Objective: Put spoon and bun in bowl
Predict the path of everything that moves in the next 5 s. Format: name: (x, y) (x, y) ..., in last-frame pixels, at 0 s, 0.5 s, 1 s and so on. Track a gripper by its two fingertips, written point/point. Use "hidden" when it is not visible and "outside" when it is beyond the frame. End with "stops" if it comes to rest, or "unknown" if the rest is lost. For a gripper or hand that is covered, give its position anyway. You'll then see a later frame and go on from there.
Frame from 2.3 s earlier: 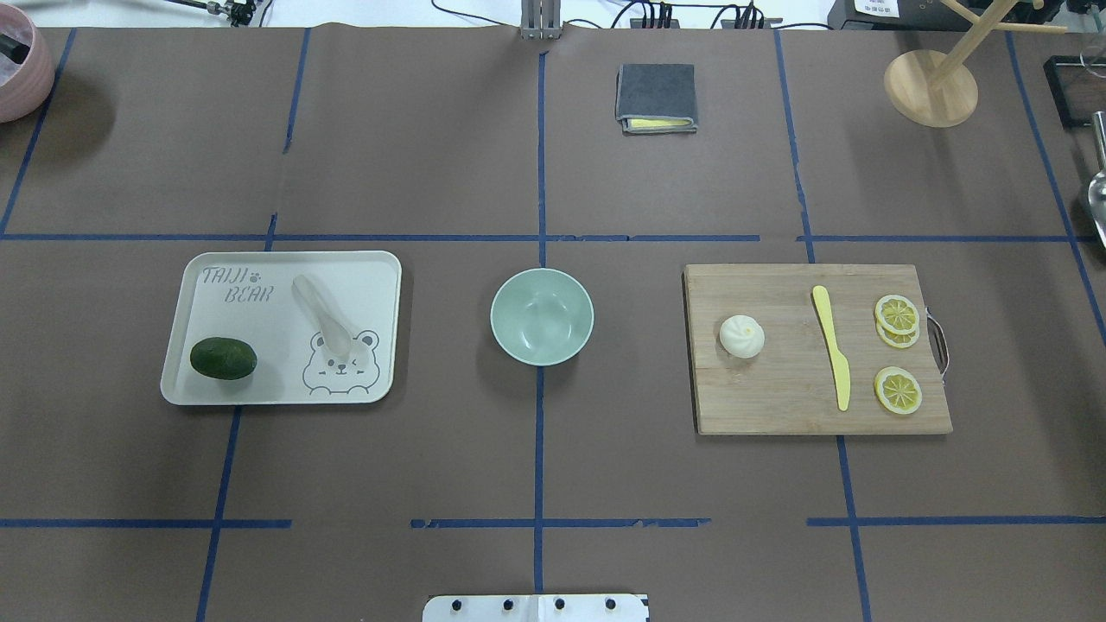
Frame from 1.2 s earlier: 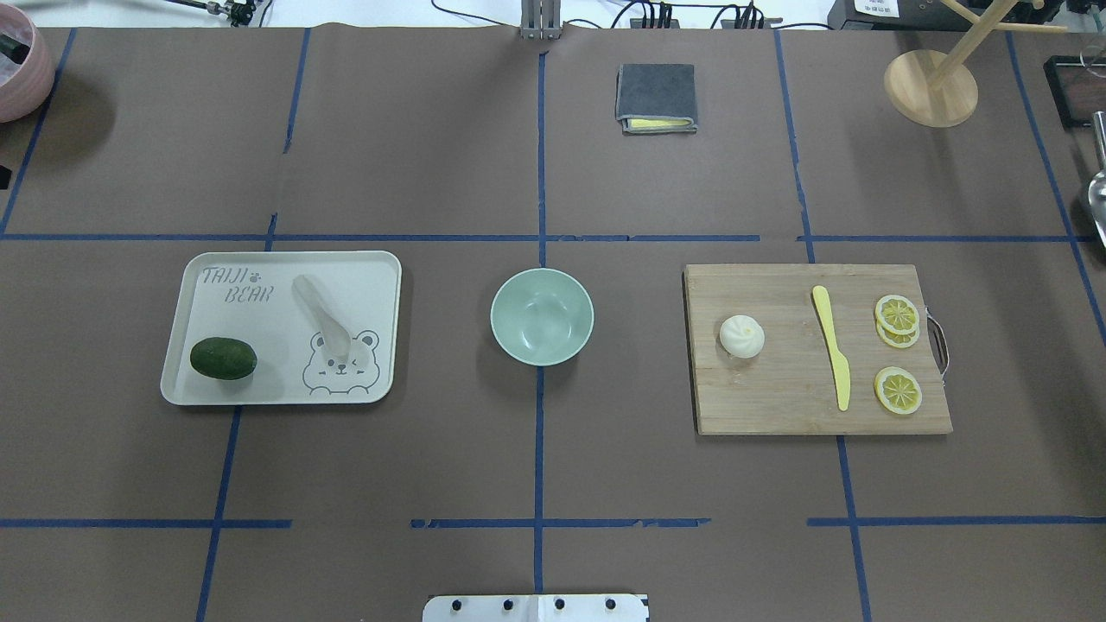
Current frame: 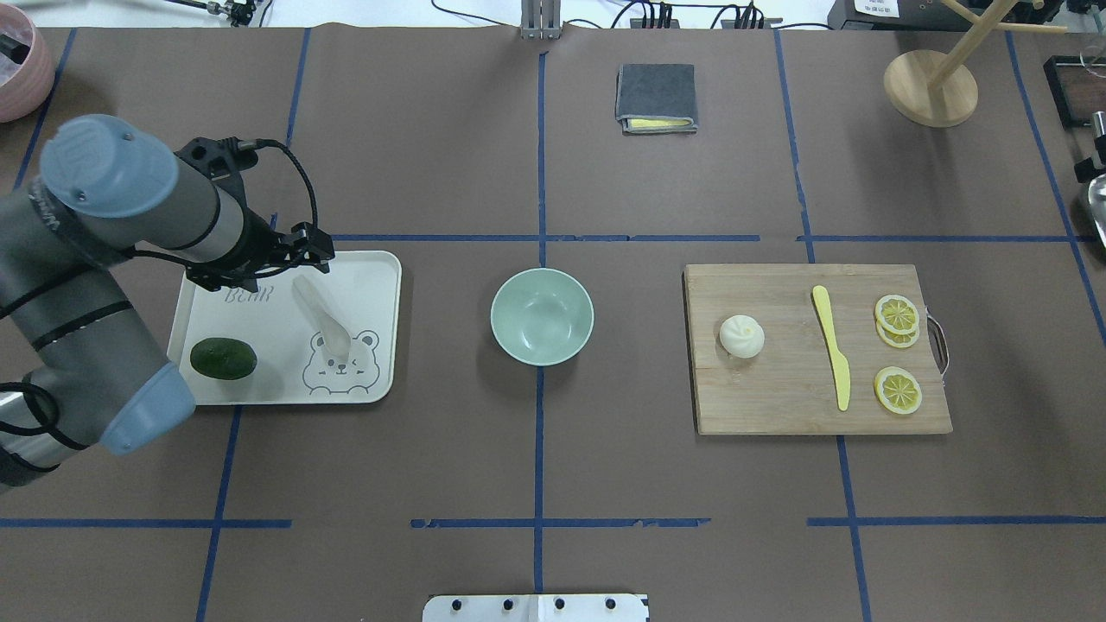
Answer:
white soup spoon: (323, 320) (323, 320) (323, 320) (323, 318) (323, 317) (334, 309) (365, 288) (418, 270) (467, 263) (503, 267) (520, 276)
robot's left gripper: (255, 282)/(321, 265) (289, 313)/(350, 297) (300, 322)/(354, 309) (308, 318)/(346, 309) (316, 314)/(337, 309) (320, 304)/(325, 303) (355, 277)/(360, 276) (416, 250)/(421, 248) (456, 240)/(461, 238) (494, 242)/(498, 241) (507, 252)/(512, 250)
robot's right gripper: (1083, 175)/outside (1020, 177)/(1088, 183) (996, 175)/(1065, 183) (994, 174)/(1062, 181) (993, 173)/(1061, 180) (989, 176)/(1057, 183) (921, 205)/(990, 213) (795, 259)/(861, 266) (721, 313)/(785, 315) (713, 334)/(775, 335) (716, 335)/(767, 336)

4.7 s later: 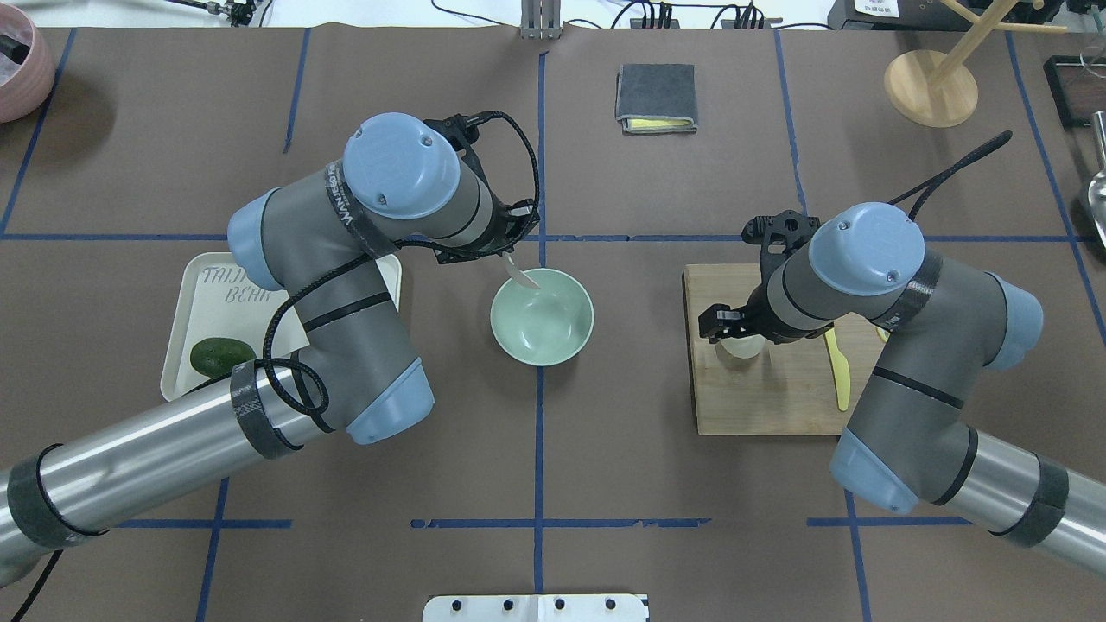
white soup spoon: (515, 268) (522, 280) (526, 290) (528, 301) stops
white bun: (741, 337) (741, 337) (741, 328) (744, 313) (722, 296) (656, 293) (614, 297) (581, 305) (553, 312) stops
robot's left gripper: (502, 246)/(507, 244) (509, 257)/(513, 255) (515, 265)/(519, 264) (510, 268)/(531, 260) (468, 249)/(531, 225) (378, 208)/(448, 199) (297, 177)/(370, 180) (231, 142)/(308, 153) (147, 97)/(228, 118) (77, 62)/(161, 91) (23, 69)/(105, 100)
robot's right gripper: (713, 335)/(774, 336) (721, 334)/(763, 334) (739, 321)/(748, 321) (743, 310)/(752, 310) (727, 301)/(733, 301) (661, 288)/(667, 288) (572, 289)/(578, 289) (536, 296)/(546, 296) (507, 292)/(559, 291) (503, 276)/(573, 277) (621, 230)/(694, 226)

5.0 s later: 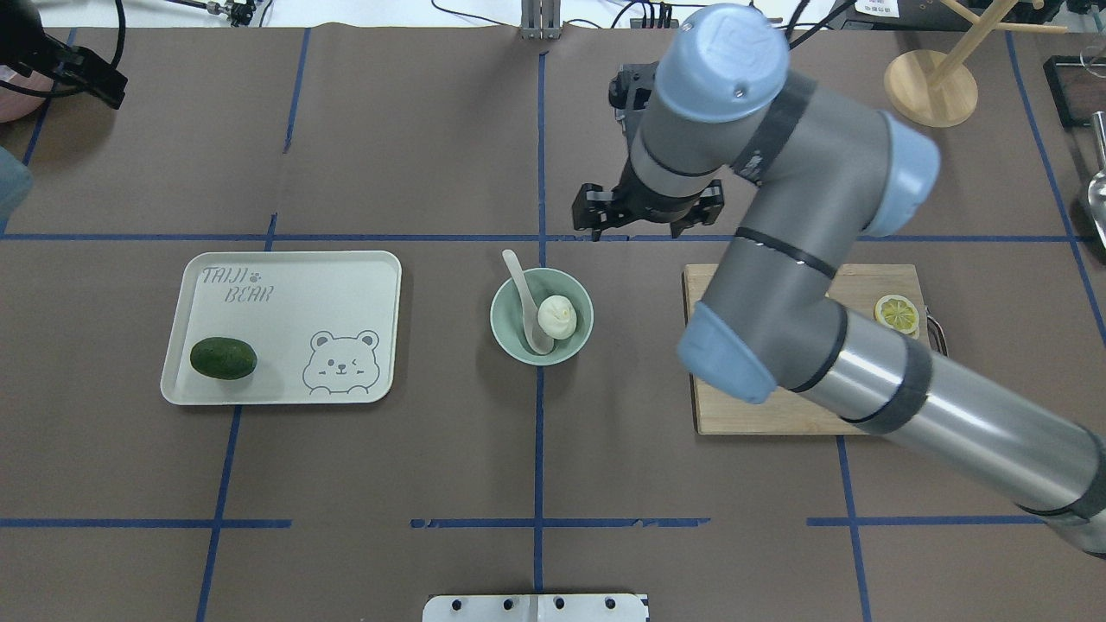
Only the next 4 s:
robot's left gripper: (29, 68)/(111, 98) outside outside outside outside outside stops
robot's right gripper: (602, 234)/(675, 231) (814, 194)/(888, 183) (1064, 193)/outside outside outside outside outside stops

